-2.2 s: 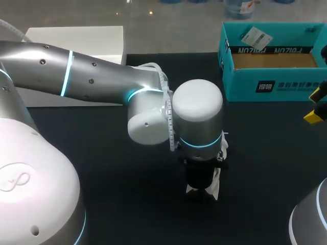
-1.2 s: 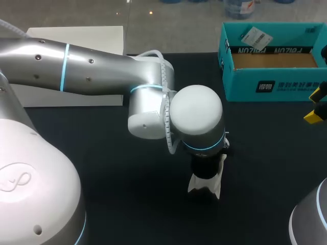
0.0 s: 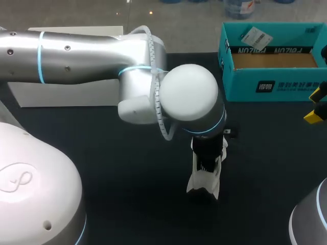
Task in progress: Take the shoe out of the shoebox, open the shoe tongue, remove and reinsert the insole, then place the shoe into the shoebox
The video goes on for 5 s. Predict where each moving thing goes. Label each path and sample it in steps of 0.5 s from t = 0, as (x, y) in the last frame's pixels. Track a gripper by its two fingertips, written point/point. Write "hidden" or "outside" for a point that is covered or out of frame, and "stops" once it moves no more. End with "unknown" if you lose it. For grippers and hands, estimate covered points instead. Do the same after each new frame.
robot's left gripper: (230, 135)/(202, 134) (214, 130)/(205, 129) (206, 150)/(206, 150) (197, 142)/(193, 143) (206, 137)/(184, 148) (192, 146)/(174, 166) (186, 146)/(180, 170) (195, 158)/(187, 183) (208, 171)/(201, 199) (207, 167)/(203, 194) (208, 170)/(205, 191)

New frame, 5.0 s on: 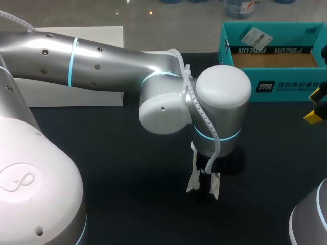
white and black sneaker: (207, 161) (213, 145) (204, 122) (182, 100) (157, 77) (133, 55) (98, 41) (82, 30) (83, 32) (85, 31) (85, 27)
robot's left gripper: (208, 170)/(205, 191) (204, 177)/(203, 182) (199, 159)/(199, 162) (184, 148)/(183, 152) (165, 126)/(165, 128) (128, 76)/(128, 78) (93, 55)/(94, 56) (85, 43)/(86, 44) (86, 42)/(87, 43) (86, 42)/(87, 43) (72, 37)/(71, 38)

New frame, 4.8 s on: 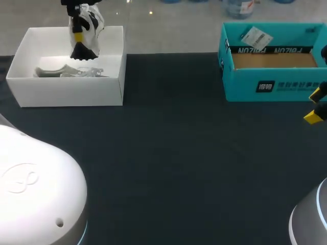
white and black sneaker: (86, 29) (82, 24) (79, 27) (86, 33) (78, 36) (76, 43) (78, 43) (79, 46) (77, 54) (76, 58) (76, 60)
robot's left gripper: (80, 40)/(80, 41) (61, 33)/(59, 34) (47, 29)/(44, 30) (47, 29)/(44, 29) (37, 28)/(34, 28) (37, 32)/(34, 32) (40, 31)/(38, 31) (44, 39)/(41, 39) (42, 49)/(39, 48) (47, 51)/(38, 49) (53, 38)/(29, 36)

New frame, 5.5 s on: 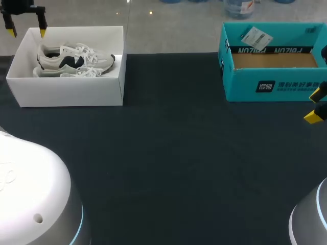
white and black sneaker: (73, 82) (73, 82) (73, 82) (73, 82) (73, 82) (73, 75) (73, 57) (77, 53) (82, 59) (95, 75) (138, 136)
robot's left gripper: (41, 38)/(16, 38) (42, 61)/(17, 61) (45, 73)/(21, 73) (49, 74)/(27, 74) (39, 77)/(34, 77) (36, 70)/(34, 70) (31, 49)/(28, 49) (34, 42)/(31, 42) (34, 47)/(31, 47) (47, 64)/(44, 63) (83, 120)/(80, 120)

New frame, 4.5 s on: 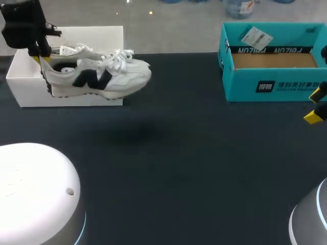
white and black sneaker: (95, 75) (138, 136) (145, 148) (152, 159) (160, 170) (168, 180) (172, 182) stops
robot's left gripper: (47, 64)/(44, 63) (83, 120)/(80, 120) (98, 147)/(94, 147) (97, 148)/(94, 148) (111, 156)/(107, 156) (122, 170)/(119, 170) (126, 175)/(123, 174) (131, 170)/(108, 170) (96, 162)/(65, 170) (83, 162)/(52, 174) (82, 161)/(54, 177)

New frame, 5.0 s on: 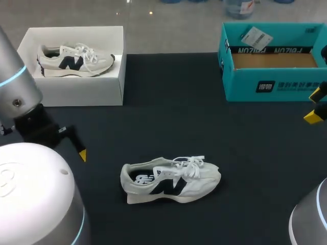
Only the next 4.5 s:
robot's left gripper: (82, 161)/(54, 177) (70, 163)/(49, 189) (68, 163)/(51, 190) (66, 163)/(55, 188) (66, 167)/(55, 193) (78, 172)/(70, 198) (93, 175)/(88, 202) (112, 177)/(108, 204) (125, 174)/(123, 201) (130, 174)/(130, 193)

